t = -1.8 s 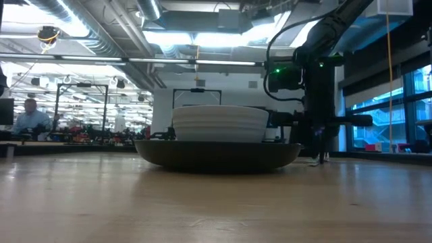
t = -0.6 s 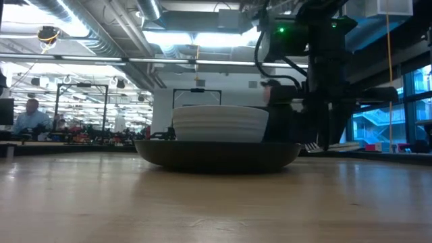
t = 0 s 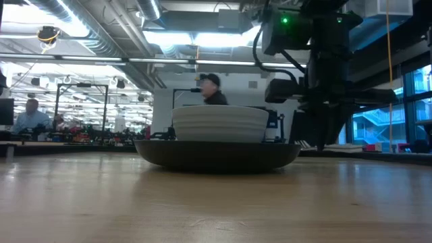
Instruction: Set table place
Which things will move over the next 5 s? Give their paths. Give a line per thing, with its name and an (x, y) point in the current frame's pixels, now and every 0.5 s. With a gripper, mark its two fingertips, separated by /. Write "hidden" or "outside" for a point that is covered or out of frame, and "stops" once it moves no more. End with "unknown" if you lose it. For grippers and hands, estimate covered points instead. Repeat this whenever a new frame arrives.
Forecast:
fork with white handle: (329, 147) (332, 157) (339, 164) stops
robot's right gripper: (321, 148)/(325, 149) (319, 159)/(324, 159) (330, 168)/(336, 169) (329, 169)/(336, 170) (330, 169)/(337, 170) (328, 169)/(335, 170) (323, 169)/(338, 170) (322, 165)/(344, 167) (291, 107)/(309, 115) (269, 21)/(281, 38) outside

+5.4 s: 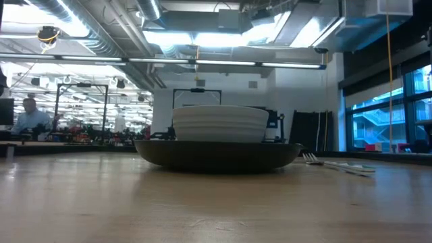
robot's left gripper: outside outside outside outside outside outside outside outside (143, 1)/outside (140, 3)/(142, 2) (140, 23)/(142, 22)
robot's right gripper: outside outside outside outside outside outside outside outside outside (329, 21)/(330, 24) (322, 53)/(323, 56)

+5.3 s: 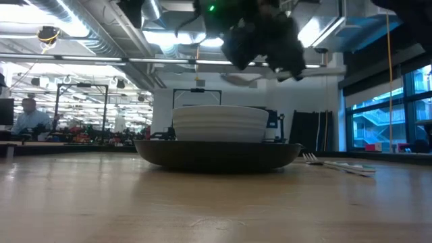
spoon with white and green handle: (283, 75) (262, 82) (257, 78) (251, 84) (244, 97) (241, 102) stops
robot's left gripper: (138, 30)/(140, 30) (139, 30)/(141, 30) (139, 29)/(141, 30) (141, 29)/(143, 29) (140, 30)/(142, 29) (140, 30)/(142, 29) (141, 29)/(142, 29) (140, 29)/(142, 29) (141, 20)/(144, 19) outside outside
robot's right gripper: (298, 67)/(299, 70) (267, 72)/(270, 76) (263, 47)/(267, 51) (249, 72)/(254, 74) (239, 90)/(243, 92) (228, 94)/(235, 98) (217, 79)/(227, 86) (221, 39)/(230, 48) outside outside outside

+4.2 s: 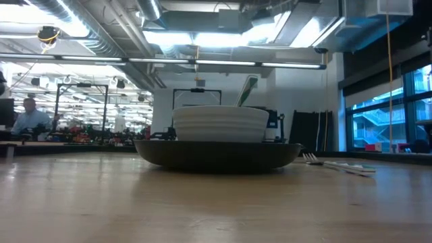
robot's left gripper: outside outside outside outside outside (77, 26)/(79, 22) (91, 41)/(94, 38) (104, 57)/(106, 54) (118, 76)/(119, 72) stops
robot's right gripper: outside outside outside outside outside outside (361, 5)/(353, 16) (358, 13)/(350, 23) stops

